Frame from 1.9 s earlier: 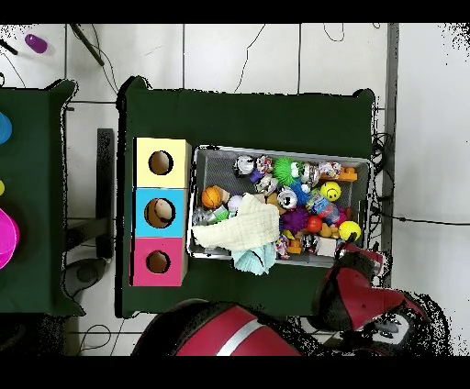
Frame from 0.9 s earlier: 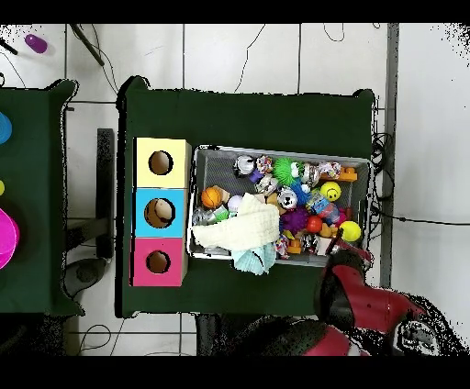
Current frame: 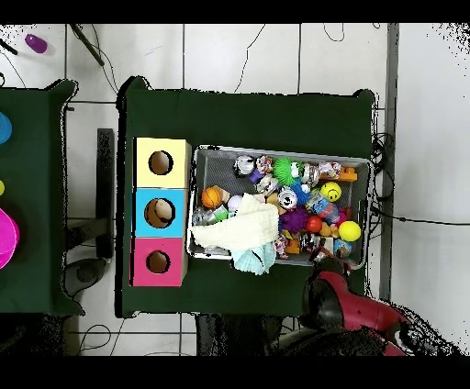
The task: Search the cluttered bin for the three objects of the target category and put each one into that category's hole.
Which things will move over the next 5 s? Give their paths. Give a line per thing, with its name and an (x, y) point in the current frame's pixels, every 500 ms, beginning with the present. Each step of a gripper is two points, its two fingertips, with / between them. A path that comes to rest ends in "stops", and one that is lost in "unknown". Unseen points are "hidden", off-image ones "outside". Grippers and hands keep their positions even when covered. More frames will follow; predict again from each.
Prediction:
plain yellow ball: (350, 231) (350, 231) (350, 231) (350, 231) (350, 229) (350, 228) (350, 227) (352, 221) stops
gripper: (327, 243)/(339, 251) (322, 236)/(334, 243) (313, 229)/(326, 235) (322, 235)/(335, 241) (330, 234)/(343, 239) (331, 233)/(344, 237) (331, 232)/(344, 236) (332, 222)/(344, 225) (337, 223)/(337, 223) stops

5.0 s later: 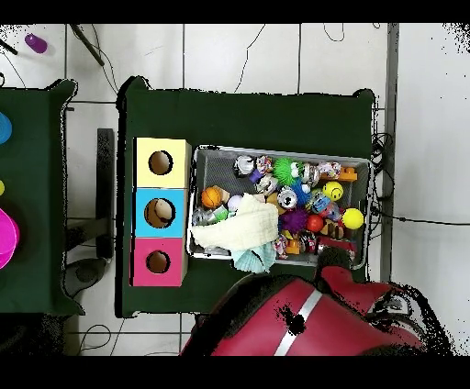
plain yellow ball: (353, 218) (347, 200) stops
gripper: (337, 227)/(337, 227) (347, 216)/(347, 216) (359, 198)/(359, 198) (347, 184)/(360, 190) (315, 184)/(330, 190) (307, 194)/(320, 199) (321, 203)/(334, 209) (330, 206)/(343, 213) (326, 210)/(338, 216) (313, 216)/(325, 222) (310, 222)/(322, 228)

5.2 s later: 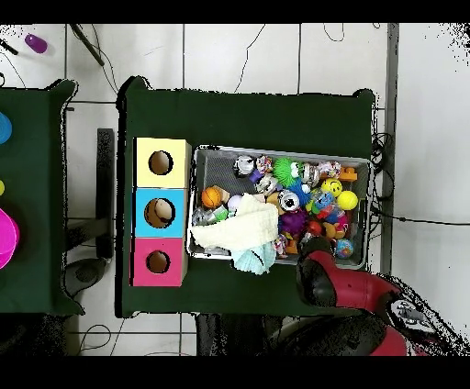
gripper: (311, 222)/(323, 228) (319, 223)/(331, 229) (333, 218)/(346, 225) (336, 216)/(349, 223) (331, 219)/(344, 225) (325, 229)/(337, 234) (329, 233)/(342, 238) (337, 235)/(351, 240) (342, 239)/(356, 244) (345, 238)/(359, 243) (342, 236)/(355, 240)

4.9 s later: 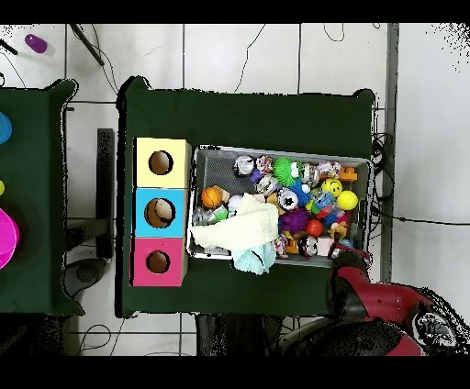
small brown teddy bear: (338, 230) (338, 230) (336, 228) (333, 221) (333, 217) (333, 215) (338, 212) (346, 200) (340, 189) (315, 184) (297, 182)
gripper: (342, 235)/(355, 240) (341, 236)/(355, 239) (334, 231)/(347, 234) (326, 221)/(339, 224) (332, 219)/(334, 219) (329, 218)/(331, 218) (338, 218)/(338, 218) (346, 202)/(346, 202) (340, 191)/(340, 191) (307, 184)/(307, 184) (279, 210)/(279, 210)

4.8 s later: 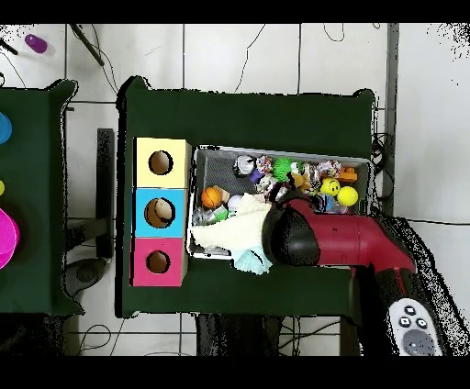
small brown teddy bear: (297, 182) hidden hidden hidden (218, 239) (208, 243) (197, 241) (193, 232) (184, 225) (173, 220) (163, 224)
gripper: (299, 185)/(299, 185) (274, 220)/(274, 220) (258, 228)/(258, 228) (242, 223)/(242, 223) (233, 233)/(233, 233) (204, 245)/(204, 245) (195, 239)/(195, 239) (193, 229)/(193, 229) (185, 217)/(185, 217) (175, 216)/(175, 216) (164, 217)/(164, 217)

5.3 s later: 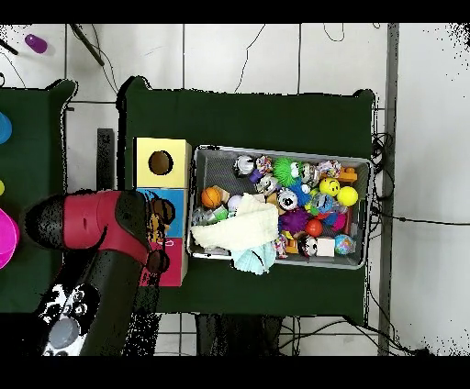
small brown teddy bear: (156, 230) (160, 247) (171, 249) (175, 248) (175, 248) (175, 247) (173, 249) (168, 253) (162, 257) (157, 262) (157, 262)
gripper: (155, 227)/(155, 227) (159, 244)/(159, 244) (174, 247)/(174, 247) (177, 244)/(177, 244) (176, 244)/(176, 244) (176, 244)/(176, 244) (173, 246)/(173, 246) (167, 254)/(167, 254) (160, 259)/(160, 259) (153, 260)/(153, 260) (156, 258)/(156, 258)

